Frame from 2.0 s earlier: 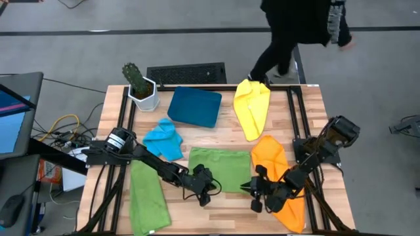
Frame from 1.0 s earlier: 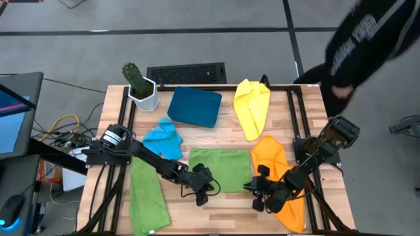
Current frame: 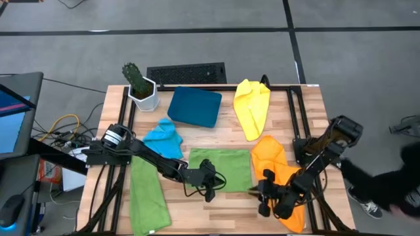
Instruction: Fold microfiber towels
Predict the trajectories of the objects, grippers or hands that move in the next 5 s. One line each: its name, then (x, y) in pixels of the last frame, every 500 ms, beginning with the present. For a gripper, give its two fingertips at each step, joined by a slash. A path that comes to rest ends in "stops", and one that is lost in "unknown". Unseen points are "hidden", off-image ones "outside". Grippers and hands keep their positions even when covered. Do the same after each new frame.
robot's left gripper: (225, 183)/(225, 183) (225, 185)/(225, 185) (225, 187)/(225, 187) (222, 192)/(222, 192) (220, 191)/(220, 191) (219, 190)/(219, 190) (218, 189)/(218, 189) (215, 188)/(215, 188) (203, 183)/(203, 183) stops
robot's right gripper: (249, 193)/(249, 189) (248, 194)/(249, 191) (250, 196)/(251, 191) (252, 197)/(252, 189) (253, 194)/(253, 191) (244, 190)/(244, 189) (227, 188)/(227, 187) (219, 190)/(219, 189) (217, 190)/(217, 190) (216, 191)/(216, 190) (213, 192)/(212, 191)

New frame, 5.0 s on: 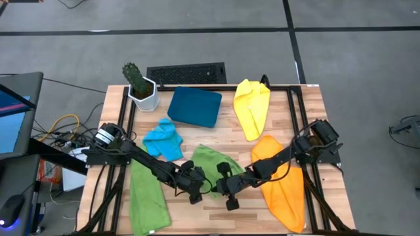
robot's left gripper: (203, 183)/(203, 183) (204, 181)/(204, 181) (206, 178)/(206, 178) (207, 177)/(207, 177) (207, 177)/(207, 177) (207, 174)/(207, 174) (204, 188)/(204, 188) (216, 190)/(216, 190) (219, 192)/(219, 192) (219, 193)/(219, 193) (214, 195)/(214, 195)
robot's right gripper: (213, 192)/(212, 191) (211, 191)/(211, 190) (210, 190)/(210, 189) (209, 187)/(209, 186) (210, 188)/(209, 185) (211, 190)/(210, 184) (213, 187)/(212, 180) (237, 187)/(235, 181) (235, 187)/(234, 180) (235, 187)/(234, 180) (235, 183)/(234, 176)

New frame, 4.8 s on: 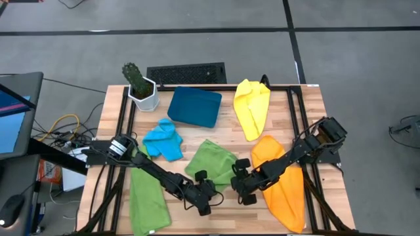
robot's right gripper: (236, 186)/(235, 179) (235, 183)/(234, 177) (234, 183)/(233, 177) (234, 183)/(233, 177) (236, 188)/(235, 182) (236, 180)/(236, 178) (234, 176)/(234, 176) (230, 170)/(230, 168) (225, 163)/(224, 158) (237, 167)/(236, 160) (246, 173)/(246, 168)

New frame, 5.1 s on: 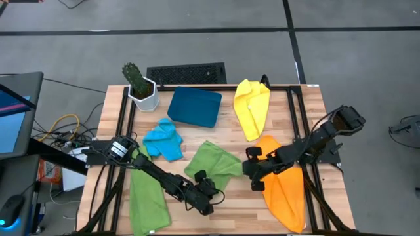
robot's left gripper: (215, 191)/(215, 191) (215, 191)/(215, 191) (212, 177)/(212, 177) (197, 174)/(197, 174) (194, 173)/(194, 173) (194, 173)/(194, 173) (193, 173)/(193, 173) (193, 173)/(193, 173) (193, 173)/(193, 173) (181, 165)/(182, 165) (185, 186)/(190, 189)
robot's right gripper: (244, 173)/(243, 168) (232, 157)/(232, 152) (222, 168)/(222, 163) (204, 183)/(204, 178) (206, 186)/(206, 181) (208, 190)/(208, 185) (205, 184)/(206, 179) (205, 190)/(205, 184) (213, 198)/(214, 193) stops

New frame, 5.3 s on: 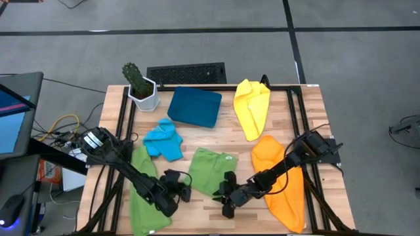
green microfiber towel: (212, 172) (211, 171) (213, 172) (213, 172) (215, 173) (218, 173) (220, 174) (222, 175) (223, 176) stops
robot's left gripper: (185, 182)/(190, 185) (183, 175)/(187, 175) (187, 175)/(187, 175) (189, 175)/(190, 175) (198, 178)/(198, 178) (207, 178)/(207, 178) (211, 182)/(211, 182) (220, 189)/(220, 189) (224, 190)/(224, 190) (228, 194)/(228, 194) (227, 194)/(229, 199)
robot's right gripper: (212, 200)/(213, 194) (213, 199)/(213, 193) (213, 191)/(214, 185) (215, 190)/(216, 185) (213, 191)/(214, 186) (216, 186)/(217, 181) (225, 188)/(227, 183) (224, 187)/(226, 182) (224, 187)/(226, 182) (224, 187)/(226, 183) (229, 187)/(231, 182)

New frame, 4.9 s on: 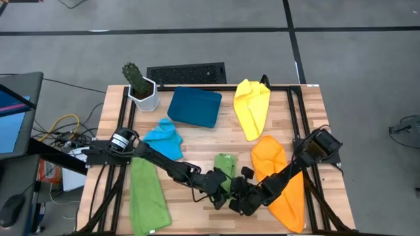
robot's left gripper: (227, 194)/(229, 198) (231, 197)/(233, 203) (220, 174)/(223, 181) (221, 180)/(224, 187) (226, 165)/(228, 172) (229, 165)/(231, 171) (235, 156)/(237, 162) (237, 164)/(237, 170) (237, 163)/(237, 167) (234, 154)/(236, 157) (236, 158)/(237, 161)
robot's right gripper: (226, 188)/(228, 183) (229, 185)/(231, 180) (223, 200)/(224, 195) (230, 201)/(231, 196) (230, 197)/(232, 192) (236, 199)/(238, 194) (236, 201)/(239, 196) (237, 202)/(239, 197) (238, 203)/(240, 198) (243, 203)/(245, 198) (239, 203)/(241, 198)

